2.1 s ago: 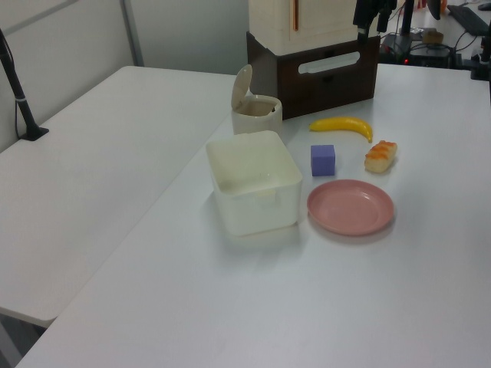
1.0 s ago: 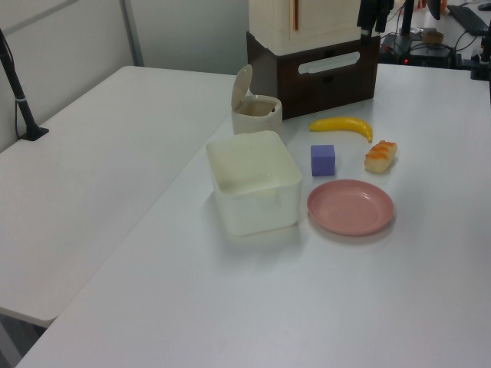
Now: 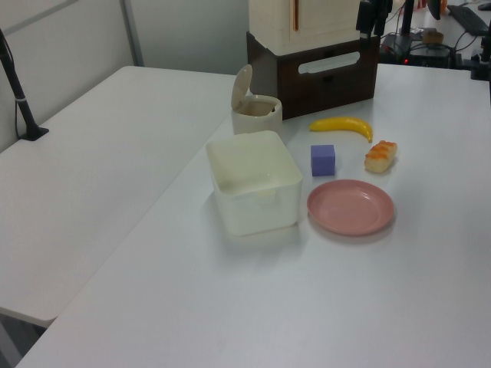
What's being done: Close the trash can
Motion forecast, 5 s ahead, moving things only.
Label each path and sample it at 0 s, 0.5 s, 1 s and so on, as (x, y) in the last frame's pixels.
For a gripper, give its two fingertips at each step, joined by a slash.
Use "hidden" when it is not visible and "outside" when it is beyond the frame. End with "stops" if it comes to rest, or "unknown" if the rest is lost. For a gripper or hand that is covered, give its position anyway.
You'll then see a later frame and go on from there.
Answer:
gripper: (378, 35)/(363, 48) (379, 33)/(365, 47) (378, 34)/(365, 47) (368, 56)/(364, 60) (326, 69)/(326, 69) (278, 68)/(278, 68) (250, 50)/(250, 51) (240, 63)/(240, 63) (239, 72)/(238, 72) (239, 75)/(239, 75) (242, 78)/(242, 78)

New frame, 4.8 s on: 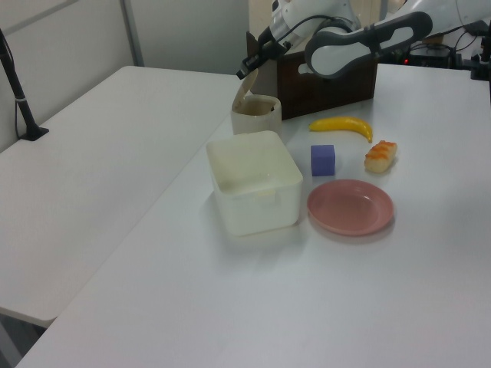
gripper: (240, 76)/(240, 76) (248, 79)/(248, 79) (256, 77)/(256, 78) (267, 82)/(267, 82) (278, 92)/(278, 92) (283, 99)/(283, 99) (283, 101)/(283, 101) (273, 73)/(273, 73) (251, 54)/(250, 55) (234, 55)/(234, 55) (234, 70)/(234, 70)

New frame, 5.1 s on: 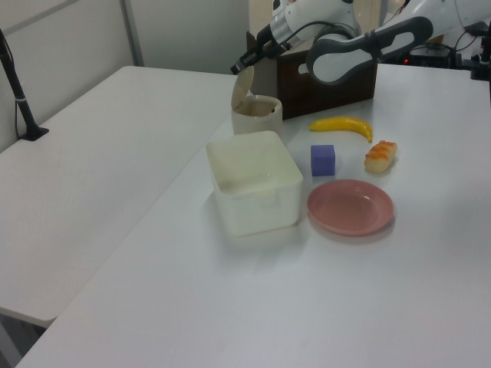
small beige trash can with hinged lid: (256, 110) (254, 110) (260, 112) (261, 113) (261, 117) stops
gripper: (234, 71)/(234, 71) (239, 76)/(239, 76) (244, 83)/(244, 83) (249, 79)/(249, 79) (262, 84)/(262, 84) (265, 90)/(265, 90) (265, 100)/(265, 100) (263, 106)/(262, 106) (263, 107)/(263, 107) (269, 89)/(269, 89) (289, 60)/(288, 60)

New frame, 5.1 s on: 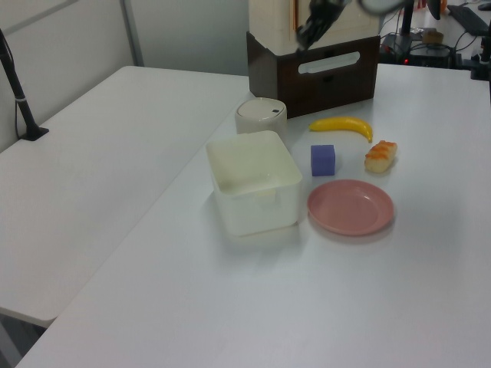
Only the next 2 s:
gripper: (301, 55)/(301, 55) (357, 37)/(357, 37) (395, 24)/(387, 33) (395, 21)/(387, 33) (387, 21)/(373, 32)

